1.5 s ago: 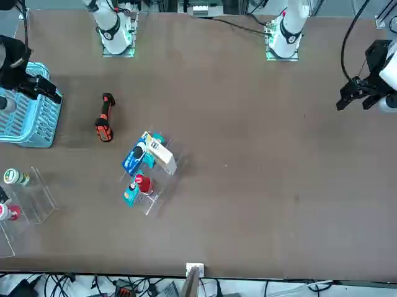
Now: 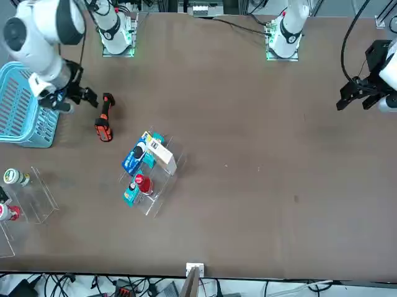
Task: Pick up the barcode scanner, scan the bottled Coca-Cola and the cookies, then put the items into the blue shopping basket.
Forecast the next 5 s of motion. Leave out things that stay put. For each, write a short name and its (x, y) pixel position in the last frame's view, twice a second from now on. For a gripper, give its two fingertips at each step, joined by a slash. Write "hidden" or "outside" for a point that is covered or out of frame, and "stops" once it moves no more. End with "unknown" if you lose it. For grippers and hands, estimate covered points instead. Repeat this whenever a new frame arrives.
orange and black barcode scanner: (105, 118) (105, 118) (105, 118) (105, 118) (103, 119) (100, 121) (96, 123) (99, 120) (108, 123) (116, 134) (121, 143)
left gripper: (92, 106)/(99, 104) (98, 106)/(106, 105) (103, 106)/(113, 105) (102, 111)/(113, 110) (102, 114)/(109, 114) (99, 116)/(107, 116) (95, 118)/(103, 117) (100, 116)/(108, 113) (111, 118)/(116, 114) (118, 130)/(123, 125) (123, 138)/(127, 133)

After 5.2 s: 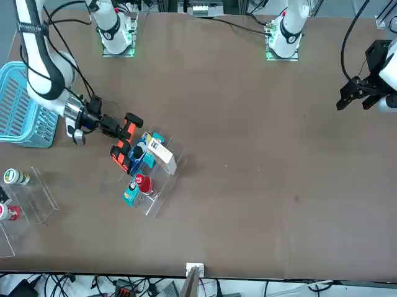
orange and black barcode scanner: (126, 144) (128, 145) (129, 148) (132, 147) (134, 147) (134, 147) (135, 142) (141, 126) (141, 123) (133, 124) (124, 125)
left gripper: (127, 139)/(130, 133) (129, 140)/(133, 135) (130, 142)/(134, 137) (133, 142)/(136, 137) (134, 142)/(138, 137) (134, 142)/(138, 137) (135, 137)/(138, 132) (141, 123)/(145, 118) (141, 119)/(145, 114) (133, 121)/(136, 115) (124, 122)/(128, 116)

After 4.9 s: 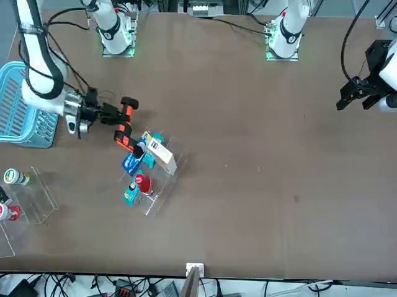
orange and black barcode scanner: (126, 125) (117, 123) (110, 122) (105, 123) stops
left gripper: (127, 123)/(130, 116) (117, 120)/(122, 116) (109, 119)/(116, 116) (104, 120)/(112, 118) (102, 120)/(110, 119) (103, 119)/(112, 118) (104, 118)/(113, 118) (102, 120)/(112, 119) (101, 121)/(112, 120) (100, 122)/(110, 120) (98, 122)/(106, 115)

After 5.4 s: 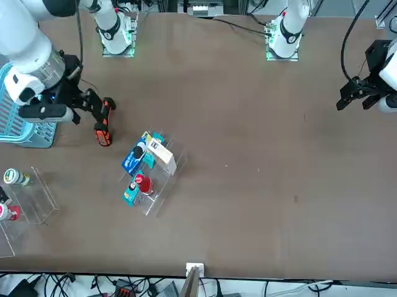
red Coca-Cola bottle: (145, 184) (145, 184) (145, 184) (145, 184) (145, 184) (145, 184) (145, 184) (146, 186) (137, 180) (103, 158) (73, 133)
left gripper: (99, 121)/(105, 111) (115, 141)/(122, 132) (130, 160)/(139, 153) (137, 172)/(147, 167) (134, 178)/(148, 173) (135, 182)/(148, 177) (137, 182)/(147, 178) (138, 183)/(147, 178) (127, 177)/(135, 172) (94, 159)/(97, 152) (60, 134)/(63, 127)

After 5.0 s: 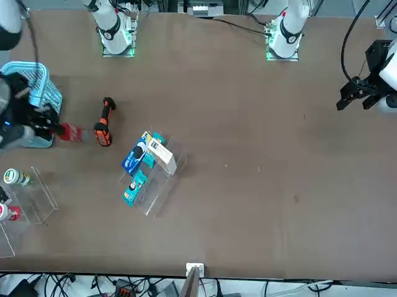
red Coca-Cola bottle: (73, 133) (35, 101) (28, 104) (22, 107) (19, 109) stops
left gripper: (60, 134)/(63, 127) (19, 99)/(24, 93) (14, 100)/(19, 95) (8, 102)/(13, 97) (5, 106)/(13, 101) (3, 110)/(14, 103) (0, 109)/(11, 103) (6, 109)/(13, 104) (36, 112)/(46, 108) (89, 113)/(101, 107) (143, 114)/(157, 105)

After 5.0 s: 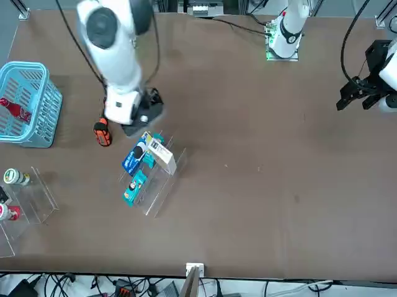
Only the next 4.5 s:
white cookie box: (163, 156) (163, 156) (162, 156) (162, 157) (154, 155) (140, 150) (78, 127) (24, 107) (13, 98) (15, 95)
left gripper: (143, 114)/(157, 105) (144, 141)/(160, 130) (147, 155)/(162, 144) (151, 155)/(162, 147) (145, 153)/(155, 146) (129, 148)/(140, 139) (65, 121)/(72, 115) outside outside (3, 90)/(11, 84)

